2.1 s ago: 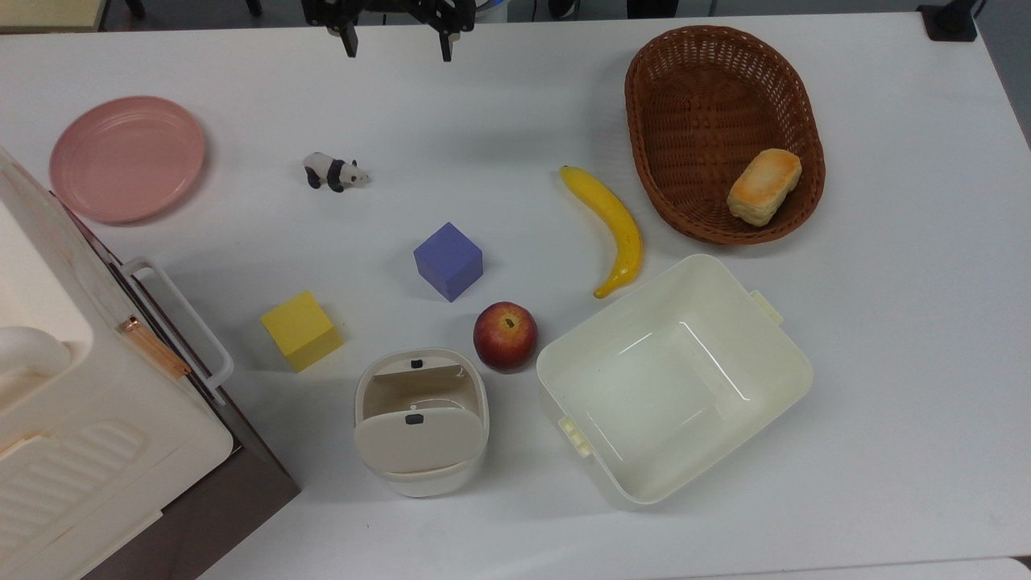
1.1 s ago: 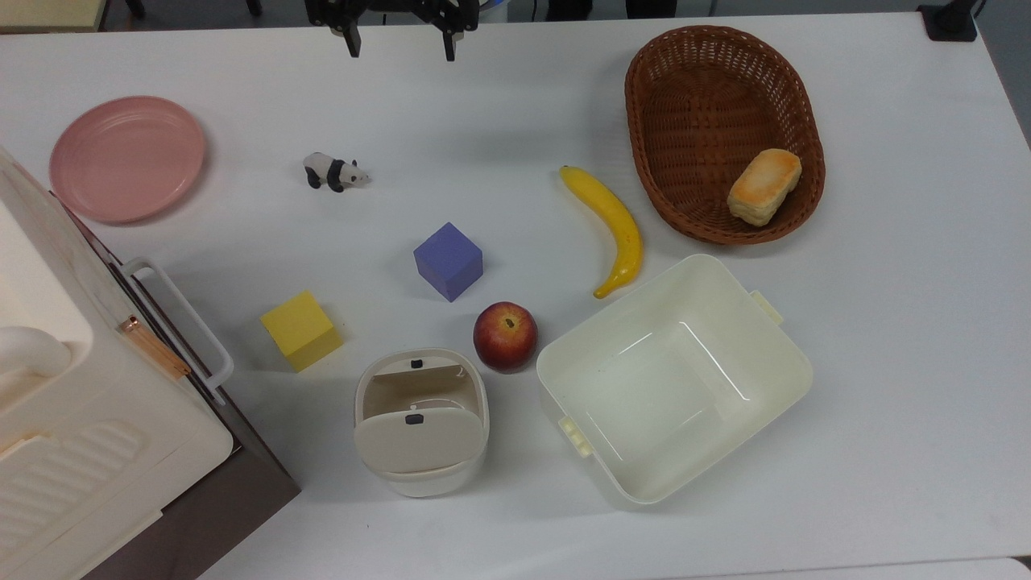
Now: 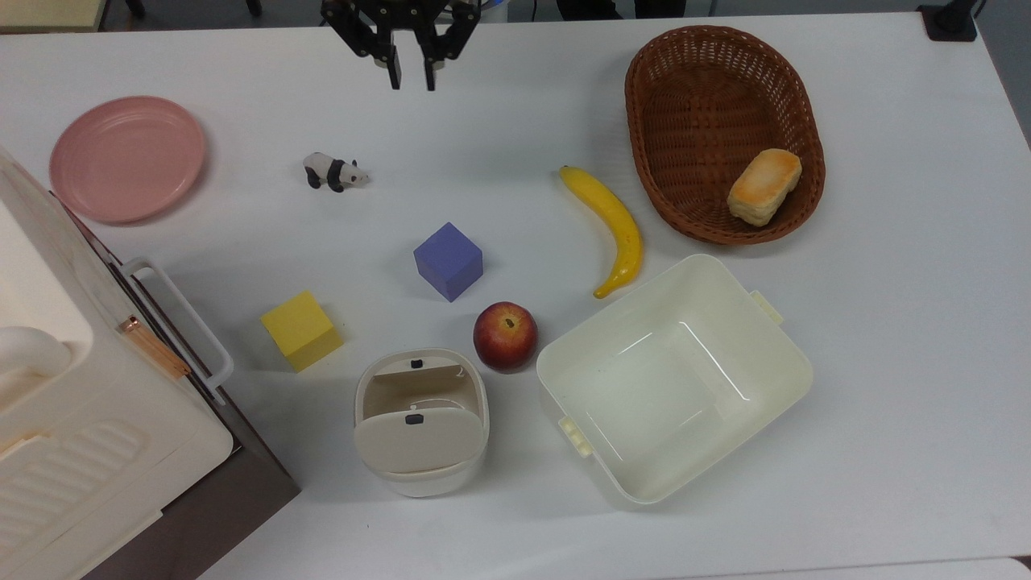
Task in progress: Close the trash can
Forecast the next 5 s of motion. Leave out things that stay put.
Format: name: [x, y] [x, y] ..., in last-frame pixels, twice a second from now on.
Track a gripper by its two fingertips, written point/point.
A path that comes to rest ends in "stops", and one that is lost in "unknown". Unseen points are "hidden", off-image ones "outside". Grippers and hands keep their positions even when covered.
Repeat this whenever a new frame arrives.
gripper: [399, 85]/[431, 86] [419, 102]/[420, 102] [395, 177]/[396, 177] [378, 227]/[378, 227] [382, 311]/[383, 311] [374, 360]/[375, 360] [421, 396]/[422, 396] [423, 406]/[424, 406] [421, 419]/[422, 418] [402, 424]/[403, 424] [396, 425]/[397, 425]

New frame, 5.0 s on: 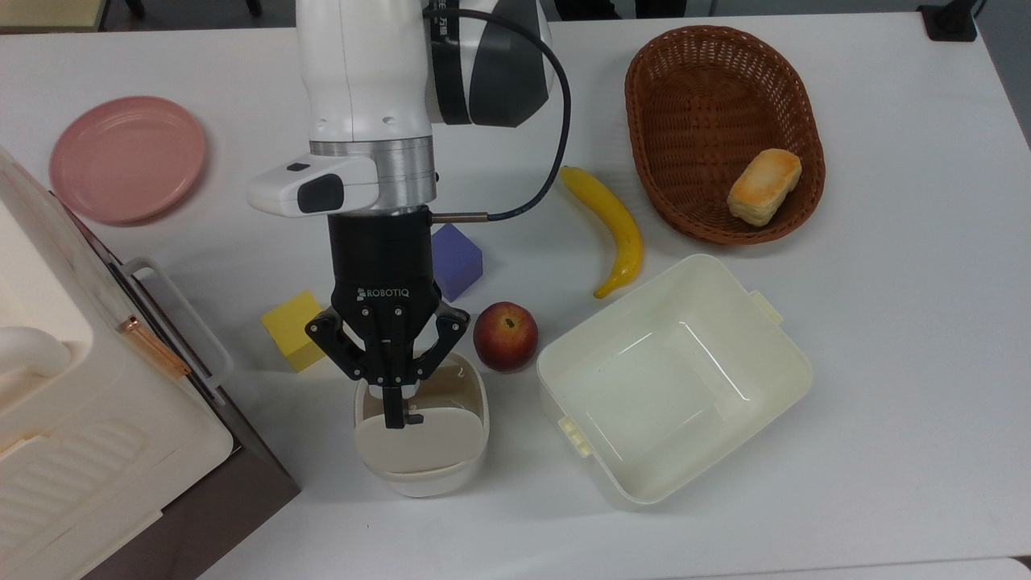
white trash can lid: [419, 440] [419, 435] [419, 433] [419, 424] [419, 417] stops
gripper: [396, 425]/[397, 425] [400, 433]/[400, 433] [396, 433]/[397, 433] [401, 429]/[402, 429] [411, 402]/[412, 402] [415, 398]/[416, 398] [422, 386]/[423, 386] [425, 379]/[426, 379] [427, 376]/[428, 376] [428, 376]/[428, 376] [421, 366]/[422, 366]

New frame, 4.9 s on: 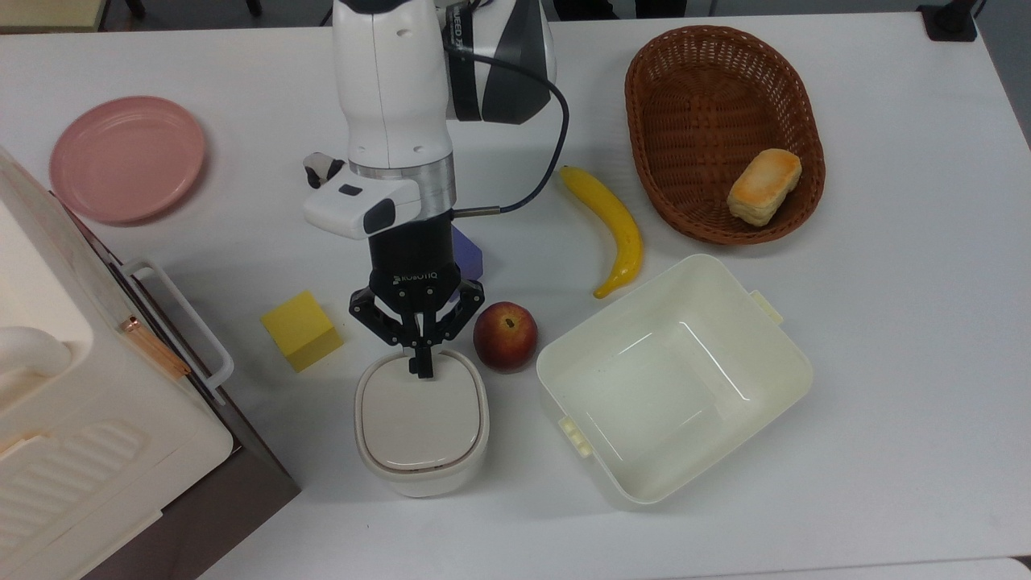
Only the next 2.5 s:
gripper: [426, 376]/[427, 376] [394, 243]/[396, 243] [391, 82]/[406, 80] [360, 48]/[443, 36] outside [340, 9]/[429, 6]

